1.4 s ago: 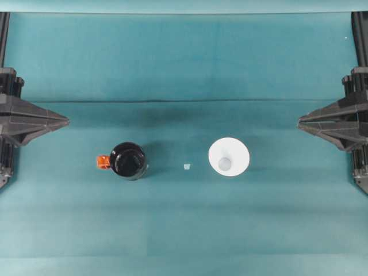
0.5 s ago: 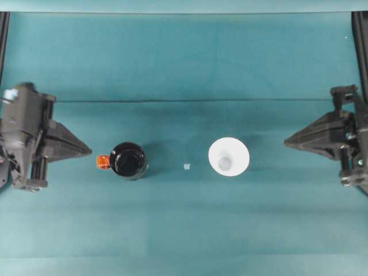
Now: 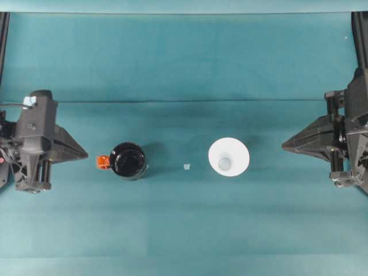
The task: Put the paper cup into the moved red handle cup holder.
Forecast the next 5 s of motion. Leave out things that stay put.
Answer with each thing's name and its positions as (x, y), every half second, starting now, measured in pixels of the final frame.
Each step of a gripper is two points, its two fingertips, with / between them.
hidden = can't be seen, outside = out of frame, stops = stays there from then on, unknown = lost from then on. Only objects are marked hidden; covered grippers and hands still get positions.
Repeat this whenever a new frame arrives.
black cup holder with red handle: (126, 161) (126, 161) (126, 161) (126, 161) (126, 161) (128, 160) (132, 157) (136, 155) (146, 152) (163, 153) (175, 156)
robot's left gripper: (88, 155)/(88, 156) (89, 141)/(90, 169) (93, 141)/(97, 178) (104, 144)/(109, 179) (109, 142)/(113, 178) (111, 144)/(114, 179) (110, 152)/(112, 171) (112, 158)/(113, 168) (126, 148)/(125, 160) (153, 150)/(153, 161) (166, 154)/(166, 165)

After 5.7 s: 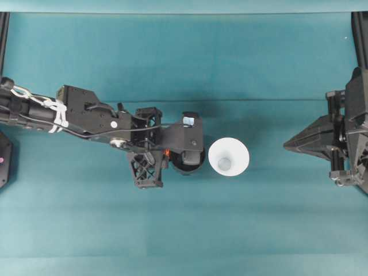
robot's left gripper: (169, 154)/(169, 165) (168, 155)/(167, 165) (168, 155)/(168, 165) (168, 153)/(168, 163) (169, 142)/(168, 176) (139, 125)/(138, 164) (98, 120)/(96, 161) (94, 120)/(91, 161) stops
robot's right gripper: (287, 145)/(287, 145) (288, 145)/(288, 145) (288, 146)/(288, 145) (288, 146)/(288, 146) (288, 146)/(288, 146) (288, 146)/(288, 145) (288, 137)/(288, 136) (265, 149)/(275, 120) (235, 158)/(251, 123) (225, 160)/(241, 128) (231, 142)/(232, 140)

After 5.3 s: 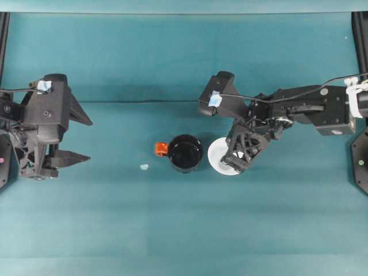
white paper cup: (228, 156) (226, 139) (201, 135) (187, 141) (186, 145) (185, 149) stops
robot's right gripper: (232, 144)/(232, 144) (237, 121)/(237, 121) (201, 115)/(201, 115) (187, 131)/(187, 131) (188, 133)/(188, 133) (187, 134)/(187, 133) (181, 150)/(192, 118) (179, 147)/(190, 110) (201, 135)/(209, 92) (220, 146)/(222, 99) (244, 148)/(244, 101)

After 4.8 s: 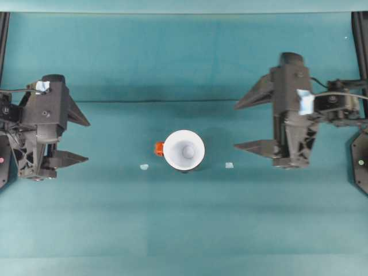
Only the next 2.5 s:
robot's right gripper: (235, 148)/(236, 101) (254, 148)/(255, 102) (266, 149)/(266, 103) stops

